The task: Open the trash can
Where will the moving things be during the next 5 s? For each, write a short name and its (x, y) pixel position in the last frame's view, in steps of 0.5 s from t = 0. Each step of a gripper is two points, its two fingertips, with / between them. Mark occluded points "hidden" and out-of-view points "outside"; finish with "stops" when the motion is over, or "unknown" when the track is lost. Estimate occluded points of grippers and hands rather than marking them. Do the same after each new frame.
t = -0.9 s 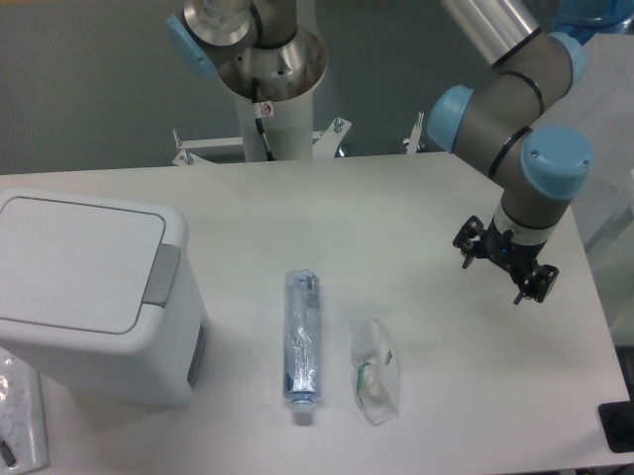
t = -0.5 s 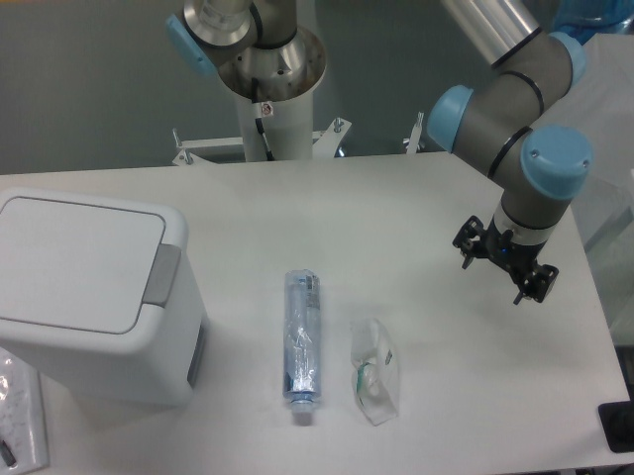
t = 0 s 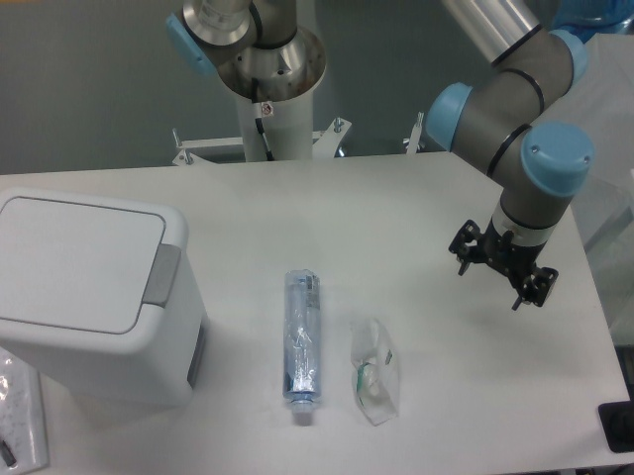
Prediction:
white trash can lid: (77, 264) (77, 264) (77, 264) (77, 264) (77, 264) (77, 264) (77, 264) (77, 264) (47, 244) (10, 220) (10, 220)
gripper: (521, 299)/(470, 270) (501, 332)/(441, 311) (460, 378)/(390, 367) (354, 379)/(277, 360) (273, 323)/(198, 297) (238, 307)/(167, 280) (239, 313)/(171, 287) (239, 313)/(171, 287) (240, 315)/(172, 289) (241, 312)/(171, 285) (330, 324)/(257, 302)

